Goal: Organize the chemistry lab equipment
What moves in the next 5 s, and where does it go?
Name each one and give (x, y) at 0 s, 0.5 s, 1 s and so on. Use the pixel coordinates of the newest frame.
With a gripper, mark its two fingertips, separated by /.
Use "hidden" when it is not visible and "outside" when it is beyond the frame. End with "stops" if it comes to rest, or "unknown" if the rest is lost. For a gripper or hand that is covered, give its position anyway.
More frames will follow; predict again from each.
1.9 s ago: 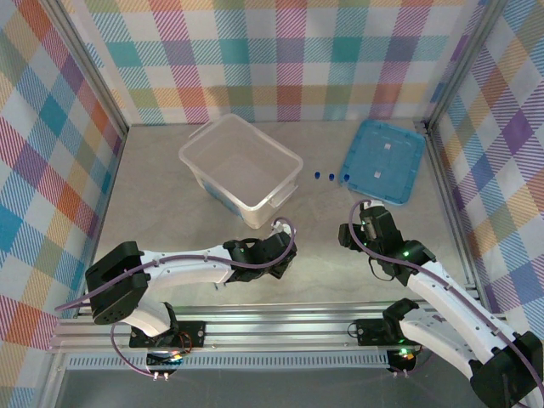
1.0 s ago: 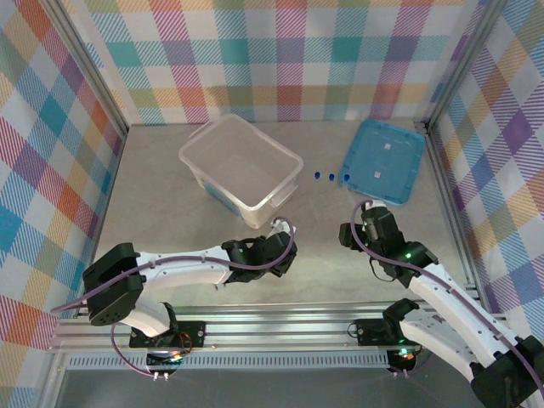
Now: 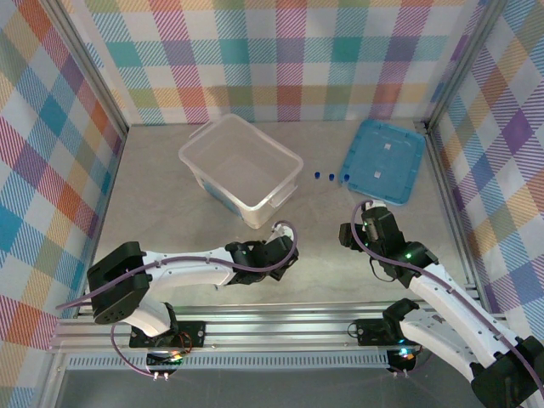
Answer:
clear glass flask: hidden hidden hidden hidden hidden (299, 253) (300, 248) (290, 208) hidden hidden hidden
robot's left gripper: (272, 250)/(284, 258) (274, 250)/(284, 256) (277, 250)/(284, 254) (279, 249)/(287, 254) (282, 249)/(287, 252) (288, 246)/(292, 249) (286, 240)/(291, 243) (285, 203)/(291, 206) (263, 156)/(268, 158) (257, 158)/(263, 159) (260, 165)/(265, 166)

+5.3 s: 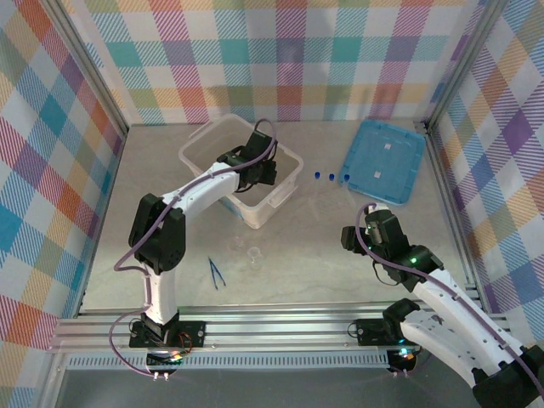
robot's left gripper: (263, 169)/(267, 170) (266, 171)/(270, 172) (264, 179)/(269, 180) (263, 183)/(268, 184) (264, 183)/(268, 184) (263, 183)/(271, 185) (260, 177)/(273, 179) (254, 166)/(270, 169) (248, 190)/(265, 195) (239, 228)/(256, 234) (243, 243)/(260, 249)
robot's right gripper: (346, 232)/(366, 233) (347, 233)/(367, 234) (347, 233)/(367, 234) (347, 233)/(367, 234) (347, 233)/(367, 234) (347, 233)/(367, 234) (348, 233)/(367, 235) (348, 233)/(368, 234) (344, 232)/(363, 233) (322, 236)/(342, 232) (308, 243)/(330, 235)

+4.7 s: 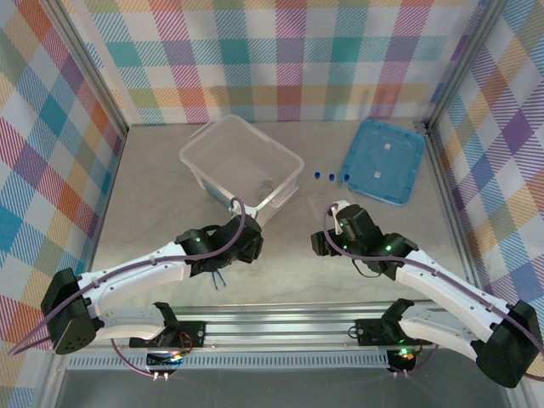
robot's left gripper: (238, 235)/(256, 241) (246, 245)/(263, 251) (247, 248)/(264, 254) (248, 251)/(262, 255) (250, 251)/(260, 255) (250, 249)/(259, 252) (255, 229)/(265, 232) (261, 190)/(271, 193) (247, 166)/(256, 168) (246, 155)/(254, 156) (249, 154)/(257, 154)

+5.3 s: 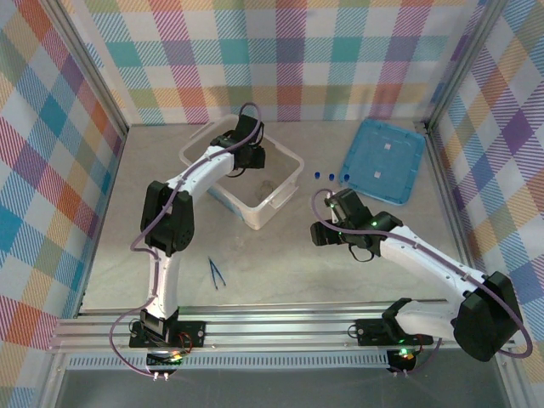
robot's left gripper: (250, 158)/(258, 159) (251, 166)/(259, 166) (254, 170)/(262, 171) (258, 172)/(266, 173) (259, 173)/(272, 174) (256, 164)/(271, 166) (251, 162)/(268, 165) (241, 200)/(259, 207) (219, 229)/(240, 234) (212, 247)/(235, 247) (213, 248)/(236, 248)

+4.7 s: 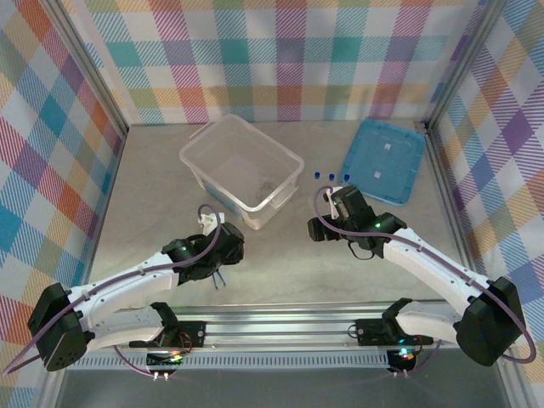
robot's left gripper: (213, 246)/(236, 244) (213, 248)/(237, 248) (223, 246)/(247, 245) (225, 243)/(247, 242) (227, 245)/(246, 243) (227, 245)/(245, 244) (228, 245)/(243, 244) (216, 242)/(232, 241) (192, 206)/(209, 204) (199, 158)/(215, 155) (220, 146)/(235, 143)

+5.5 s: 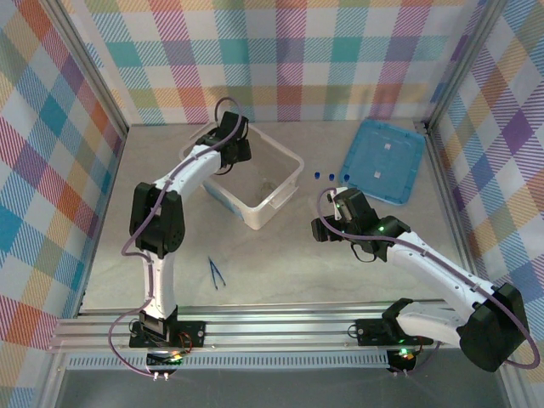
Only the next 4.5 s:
robot's left gripper: (228, 153)/(242, 150) (229, 160)/(242, 158) (228, 163)/(242, 161) (227, 162)/(244, 159) (225, 153)/(244, 150) (204, 155)/(225, 150) (163, 181)/(183, 170) (167, 182)/(186, 170) (171, 182)/(188, 170) (174, 180)/(190, 168)
robot's right gripper: (317, 226)/(341, 220) (317, 226)/(342, 220) (318, 226)/(342, 220) (318, 226)/(343, 220) (318, 225)/(342, 219) (289, 244)/(312, 231) (242, 260)/(262, 243) (217, 259)/(238, 244) (216, 262)/(238, 248) (204, 267)/(225, 253)

